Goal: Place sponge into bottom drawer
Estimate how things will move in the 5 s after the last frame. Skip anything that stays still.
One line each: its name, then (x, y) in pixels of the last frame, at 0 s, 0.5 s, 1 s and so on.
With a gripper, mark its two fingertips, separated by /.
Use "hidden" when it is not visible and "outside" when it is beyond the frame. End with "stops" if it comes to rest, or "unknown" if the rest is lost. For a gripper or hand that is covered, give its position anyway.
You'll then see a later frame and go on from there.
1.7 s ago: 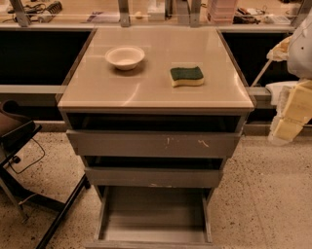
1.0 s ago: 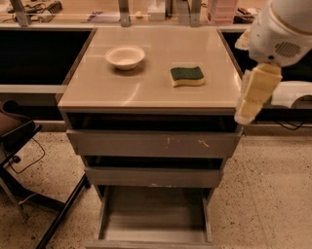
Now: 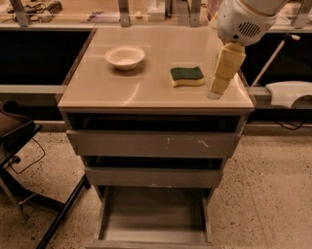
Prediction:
green and yellow sponge: (187, 76) (187, 76) (187, 76) (187, 76) (187, 76) (187, 76) (187, 76) (187, 76) (187, 76) (199, 68) (211, 59)
robot gripper with yellow fingers: (214, 96)/(212, 25) (184, 87)/(175, 28) (167, 83)/(161, 35) (163, 83)/(161, 44) (169, 86)/(169, 51) (175, 89)/(177, 58) (176, 89)/(178, 63) (174, 87)/(175, 67) (173, 86)/(175, 71) (183, 76)/(185, 62) (194, 66)/(196, 53)

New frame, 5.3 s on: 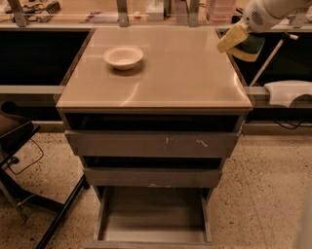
green and yellow sponge: (243, 46) (275, 32) (295, 33) (292, 66) (288, 99) (278, 141) (270, 148) (228, 188) (208, 208) (197, 216) (185, 219)
robot gripper with yellow fingers: (220, 49)/(224, 36) (243, 31)/(249, 19) (256, 32)/(264, 20) (254, 62)/(262, 50) (252, 92)/(259, 80) (243, 135)/(250, 124) (236, 143)/(244, 131) (203, 181)/(209, 172) (186, 201)/(192, 193) (177, 209)/(183, 201) (167, 212)/(173, 204)

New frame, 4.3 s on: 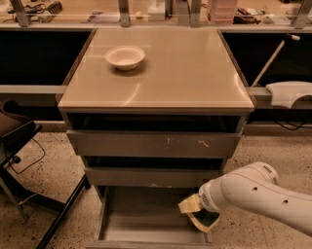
green and yellow sponge: (201, 215) (189, 218) (177, 221) (170, 223) (168, 226) (167, 227) (169, 223) (172, 218) (173, 216) (173, 213) (176, 209)
robot gripper with yellow fingers: (180, 208)/(186, 199) (171, 211)/(176, 203) (161, 214)/(166, 206) (154, 217)/(159, 209) (153, 219)/(157, 212) (152, 220)/(157, 213) (155, 216)/(160, 210) (160, 209)/(164, 205) (162, 207)/(166, 203) (163, 204)/(166, 200) (166, 200)/(170, 197)

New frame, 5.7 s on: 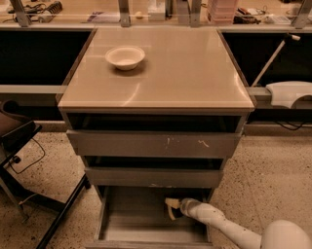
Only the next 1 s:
robot gripper with yellow fingers: (166, 200)/(170, 197) (166, 200)/(173, 196) (163, 201)/(177, 195)

